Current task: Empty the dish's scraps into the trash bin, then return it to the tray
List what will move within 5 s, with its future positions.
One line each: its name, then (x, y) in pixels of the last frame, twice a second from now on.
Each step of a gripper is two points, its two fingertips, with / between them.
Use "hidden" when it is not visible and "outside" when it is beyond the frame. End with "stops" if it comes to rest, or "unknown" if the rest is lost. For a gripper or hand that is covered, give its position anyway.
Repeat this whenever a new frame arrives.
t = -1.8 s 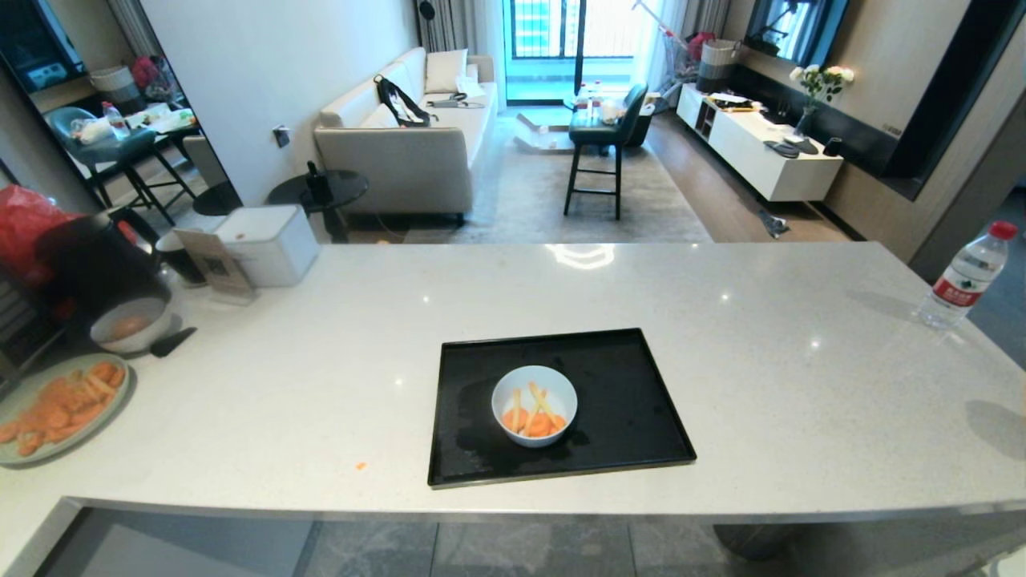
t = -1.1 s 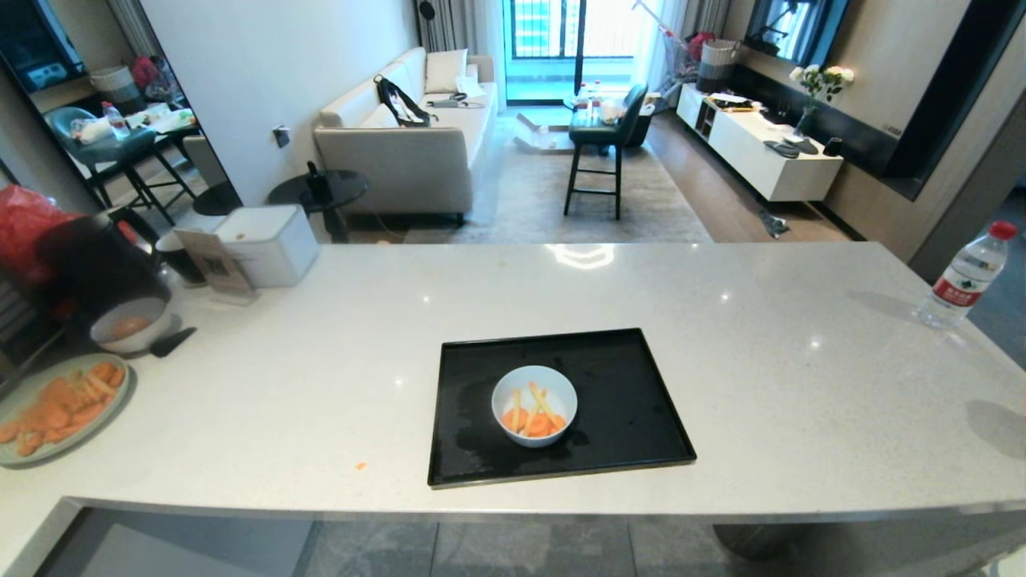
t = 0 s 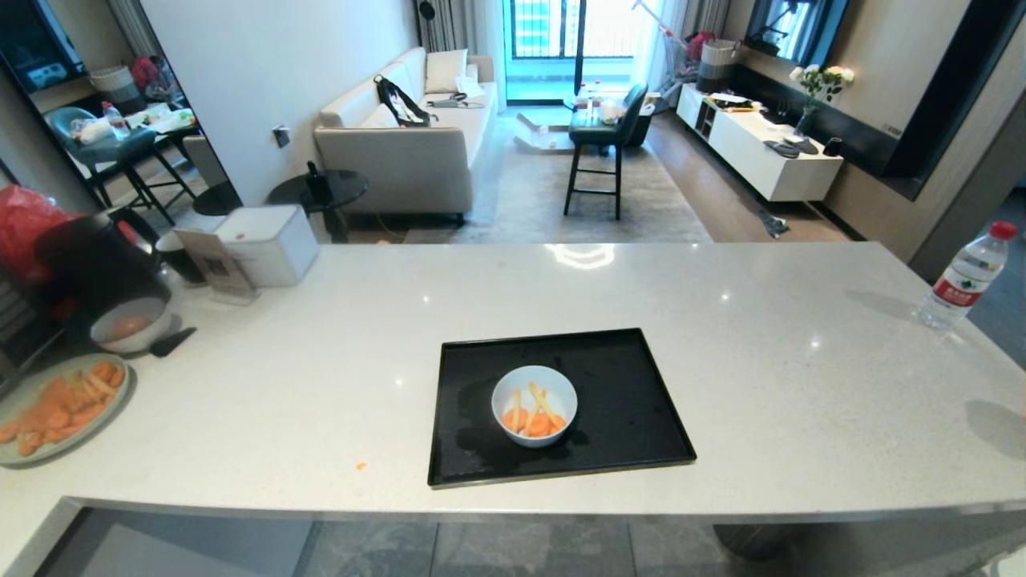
light blue bowl with food scraps: (534, 406) (536, 447) (537, 476) stops
robot's left gripper: outside outside outside outside (11, 549)/(14, 550) (154, 483)/(156, 486) (355, 420)/(357, 421) (434, 373)/(459, 390) (427, 381)/(473, 417) (414, 391)/(465, 440) (404, 392)/(458, 448)

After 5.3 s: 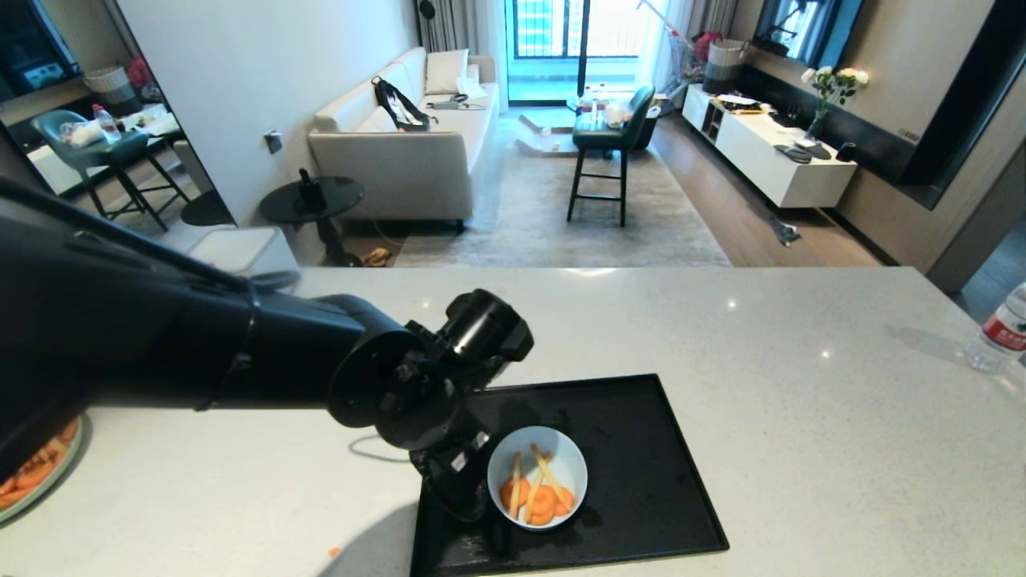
light blue bowl with food scraps: (537, 476) (537, 476) (530, 471) (520, 464) (514, 460) (513, 460) (510, 457) (506, 459) (503, 465) (487, 474) (444, 482)
robot's left gripper: (417, 392)/(475, 449) (444, 409)/(503, 468) (463, 409)/(519, 467) (453, 403)/(506, 454) (438, 399)/(490, 447) (441, 406)/(493, 456) (445, 413)/(489, 455) (465, 436)/(472, 443) (463, 453)/(470, 460) (451, 455)/(453, 457) (400, 458)/(403, 459)

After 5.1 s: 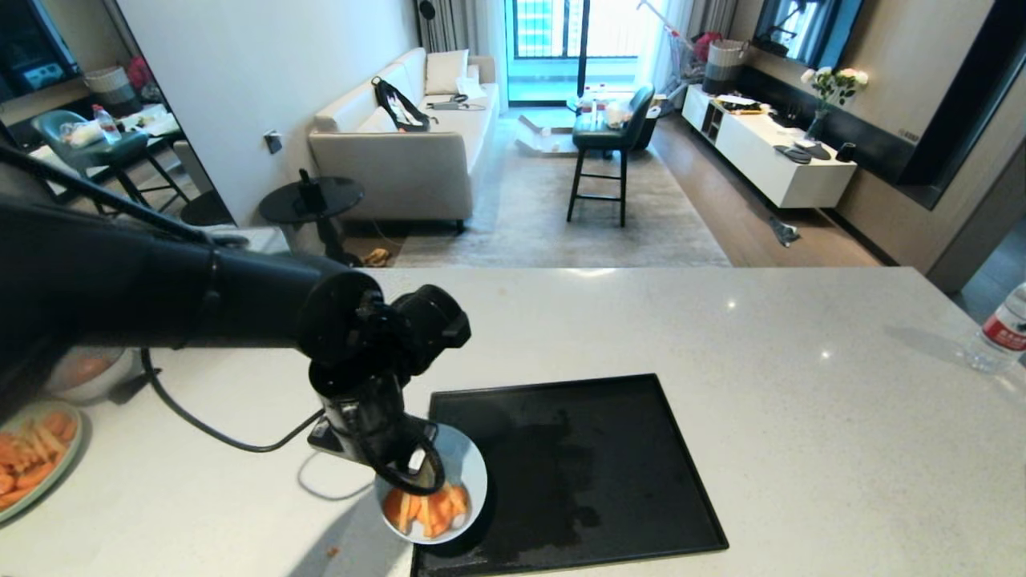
light blue bowl with food scraps: (431, 484) (345, 467) (258, 450) (200, 508) (177, 537) (171, 552) (164, 567) (166, 570) (170, 572) stops
robot's left gripper: (384, 464)/(387, 465) (311, 453)/(315, 453) (198, 464)/(203, 463) (113, 541)/(119, 539) outside outside outside outside outside outside outside

